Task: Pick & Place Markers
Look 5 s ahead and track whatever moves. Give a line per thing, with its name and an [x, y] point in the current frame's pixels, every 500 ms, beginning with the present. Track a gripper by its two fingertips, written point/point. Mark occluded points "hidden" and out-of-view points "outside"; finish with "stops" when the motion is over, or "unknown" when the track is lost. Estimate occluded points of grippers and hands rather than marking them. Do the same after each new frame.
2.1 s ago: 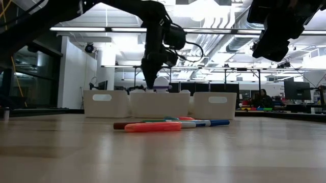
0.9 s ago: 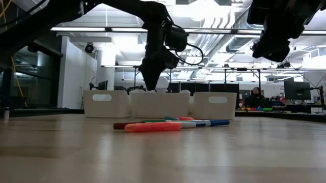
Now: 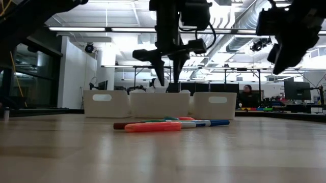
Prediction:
teal highlighter: [171, 119] [171, 119] [171, 119] [171, 119] [171, 119] [171, 119] [170, 119] [169, 119] [169, 117] [170, 114] [170, 110]
robot's left gripper: [163, 86]/[174, 85] [165, 102]/[178, 102] [165, 114]/[177, 114] [164, 116]/[177, 116] [162, 115]/[175, 116] [159, 124]/[171, 124] [157, 124]/[170, 125] [155, 125]/[168, 126] [159, 126]/[166, 126] [164, 126]/[166, 126] [164, 113]/[165, 113]
robot's right gripper: [275, 73]/[275, 73] [293, 68]/[293, 68] [295, 62]/[295, 62] [299, 63]/[299, 63] [302, 64]/[302, 64] stops

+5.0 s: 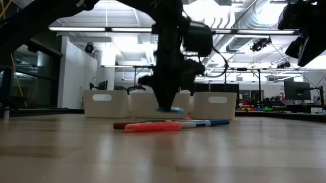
teal highlighter: [170, 110] [165, 98] [160, 86] [158, 85] [159, 88] hidden hidden hidden hidden hidden hidden
robot's left gripper: [164, 113]/[165, 113] [173, 82]/[174, 81] [156, 84]/[157, 84] [151, 85]/[152, 85] [152, 90]/[152, 90] [159, 90]/[160, 90] [158, 97]/[158, 97] [160, 100]/[160, 101] [162, 101]/[163, 100] [163, 90]/[165, 90] [164, 76]/[172, 73]
robot's right gripper: [303, 65]/[303, 65] [301, 65]/[301, 65] [301, 65]/[301, 65] [296, 66]/[296, 66] [292, 67]/[292, 67] [287, 63]/[287, 63] [286, 63]/[286, 63] [287, 63]/[287, 63] stops

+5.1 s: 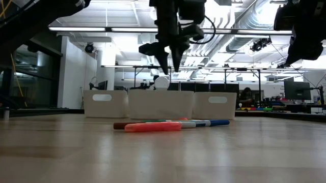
pink highlighter: [184, 119] [184, 119] [184, 119] [184, 119] [184, 119] [184, 119] [184, 119] [185, 119] [184, 116] [176, 98] [168, 83]
robot's left gripper: [166, 74]/[175, 72] [178, 84]/[192, 82] [182, 106]/[204, 104] [175, 114]/[196, 115] [175, 115]/[196, 115] [175, 124]/[197, 125] [180, 125]/[192, 125] [184, 125]/[189, 125] [184, 124]/[188, 124] [177, 110]/[180, 110] [161, 80]/[163, 80]

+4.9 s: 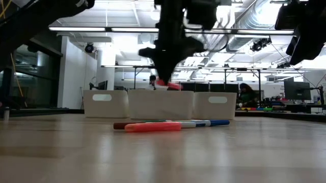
pink highlighter: [169, 84] [161, 79] [162, 79] [162, 79] hidden hidden hidden hidden hidden hidden hidden
robot's left gripper: [163, 85]/[166, 85] [156, 80]/[158, 80] [157, 80]/[158, 79] [157, 80]/[158, 79] [155, 81]/[159, 79] [160, 70]/[165, 67] [168, 59]/[175, 56] [168, 80]/[181, 78] [174, 101]/[189, 101] [172, 111]/[186, 114] [175, 111]/[189, 114]
robot's right gripper: [294, 64]/[293, 64] [290, 64]/[290, 64] [286, 66]/[286, 66] [287, 66]/[287, 66] [292, 65]/[292, 65] [299, 64]/[299, 64] [300, 55]/[300, 55] stops

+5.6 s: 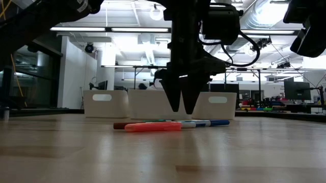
green-capped marker: [172, 122] [172, 122] [172, 122] [165, 121] [164, 121] [162, 121] [161, 121] [156, 121] [150, 105] [157, 76] [146, 77]
blue-capped marker: [198, 124] [198, 124] [198, 124] [193, 124] [190, 124] [186, 123] [182, 123] stops
robot's left gripper: [176, 111]/[189, 114] [177, 112]/[190, 113] [177, 112]/[190, 113] [174, 126]/[187, 129] [173, 126]/[186, 130] [172, 126]/[179, 128] [167, 126]/[168, 127] [165, 125]/[166, 125] [160, 108]/[161, 108] [162, 78]/[163, 78] [149, 70]/[150, 70]

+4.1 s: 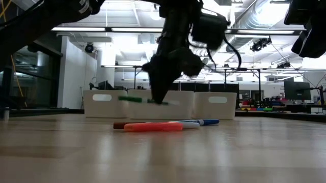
green-capped marker: [149, 101] [158, 69] [143, 79] [130, 86] hidden hidden hidden hidden hidden hidden hidden
robot's left gripper: [156, 103]/[157, 103] [159, 72]/[160, 72] [146, 72]/[146, 72] [123, 90]/[124, 90] [107, 96]/[108, 97] [107, 96]/[109, 97] [108, 93]/[116, 96] [128, 61]/[136, 60] [153, 53]/[163, 48] [173, 77]/[186, 73] [176, 94]/[190, 91]
robot's right gripper: [304, 56]/[304, 56] [303, 56]/[303, 56] [301, 57]/[301, 57] [299, 57]/[299, 57] [298, 58]/[297, 58] [298, 59]/[298, 59] stops

